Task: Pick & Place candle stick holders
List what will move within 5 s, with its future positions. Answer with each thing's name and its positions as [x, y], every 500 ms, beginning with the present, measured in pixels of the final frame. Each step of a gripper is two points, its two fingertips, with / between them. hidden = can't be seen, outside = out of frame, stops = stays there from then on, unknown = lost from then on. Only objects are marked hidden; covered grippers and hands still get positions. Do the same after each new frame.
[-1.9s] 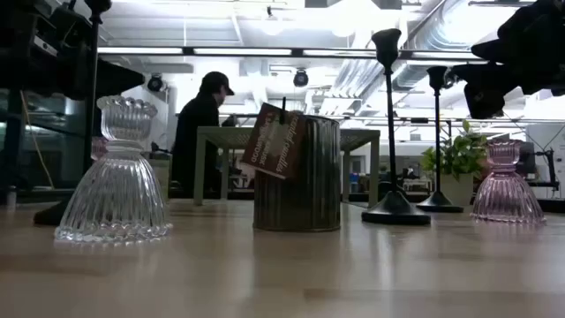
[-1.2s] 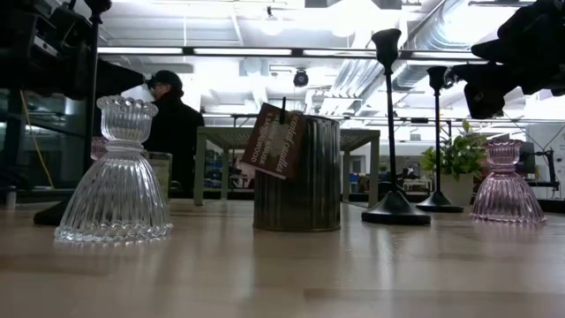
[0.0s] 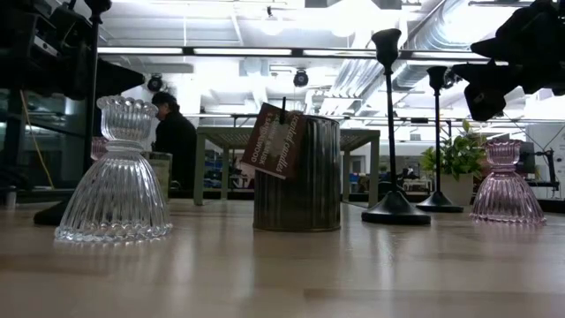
black metal candlestick holder: [439, 140] [439, 140] [439, 140] [439, 140] [439, 140] [439, 140] [439, 140] [439, 140] [439, 140] [439, 140] [426, 101]
robot's right gripper: [469, 54]/[453, 71] [453, 70]/[442, 84] [434, 102]/[431, 112] [436, 133]/[437, 142] [454, 138]/[457, 143] [452, 143]/[456, 146] [444, 135]/[450, 139] [425, 114]/[437, 121] [427, 112]/[435, 116] [429, 113]/[430, 113] [414, 73]/[414, 74]

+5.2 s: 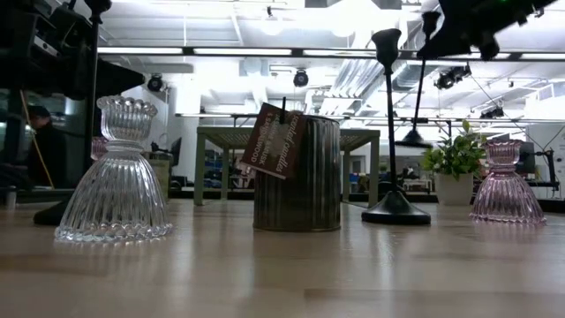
black metal candlestick holder: [419, 81] [403, 37] [354, 61] [342, 72] [340, 80] [337, 88] stops
robot's right gripper: [417, 56]/[417, 56] [400, 9]/[400, 9] [347, 35]/[348, 35] [331, 68]/[331, 68] [331, 78]/[331, 78] [333, 81]/[333, 82] [331, 82]/[333, 83] [327, 81]/[332, 83] [337, 73]/[350, 78] [371, 64]/[380, 73] [409, 63]/[413, 76]

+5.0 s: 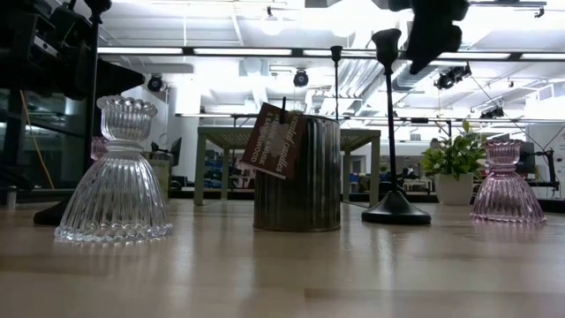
black metal candlestick holder: [392, 127] [392, 127] [392, 127] [392, 127] [392, 127] [390, 126] [389, 127] [406, 131] stops
robot's right gripper: [409, 63]/[413, 76] [422, 79]/[419, 93] [400, 88]/[399, 102] [381, 75]/[382, 91] [382, 80]/[382, 87] [379, 79]/[379, 79] [374, 71]/[374, 72] [389, 93]/[389, 94] [417, 107]/[416, 120] [401, 107]/[404, 116] [392, 98]/[393, 104]

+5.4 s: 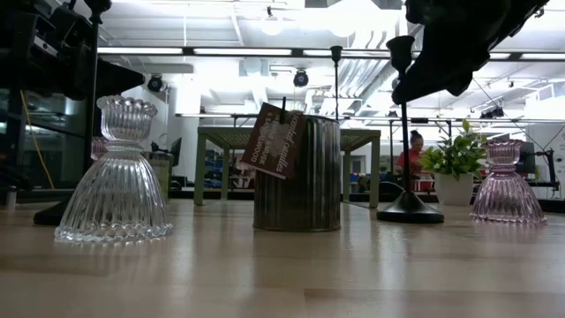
black metal candlestick holder: [406, 129] [363, 80] [326, 43] [301, 23] [291, 61] [291, 84] [305, 89] stops
robot's right gripper: [393, 100]/[393, 101] [362, 70]/[362, 70] outside outside [292, 32]/[292, 33] [296, 61]/[296, 61] [306, 70]/[307, 70] [310, 82]/[310, 82] [309, 84]/[310, 84] stops

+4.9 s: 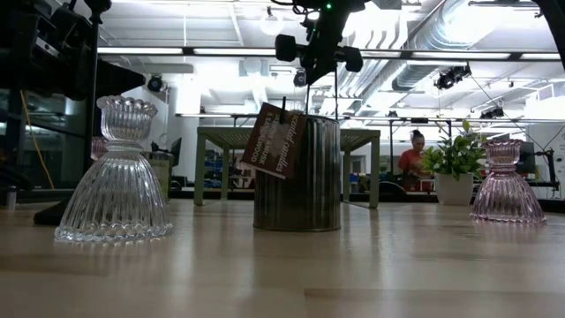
robot's right gripper: [306, 85]/[308, 85] [304, 86]/[307, 87] [300, 85]/[311, 87] [298, 86]/[309, 87] [315, 80]/[325, 80] [345, 80]/[354, 76] [422, 69]/[430, 69] outside outside outside outside

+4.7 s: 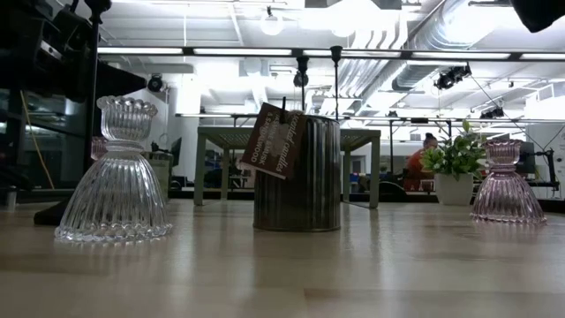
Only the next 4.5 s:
ribbed metal candle tin with tag: hidden hidden hidden hidden [563, 175] [554, 168] [526, 160] [450, 163] [415, 169] [414, 176]
robot's right gripper: outside outside outside outside outside outside [533, 100]/[533, 100] [441, 115]/[441, 115] [415, 126]/[415, 126] [415, 141]/[415, 141]

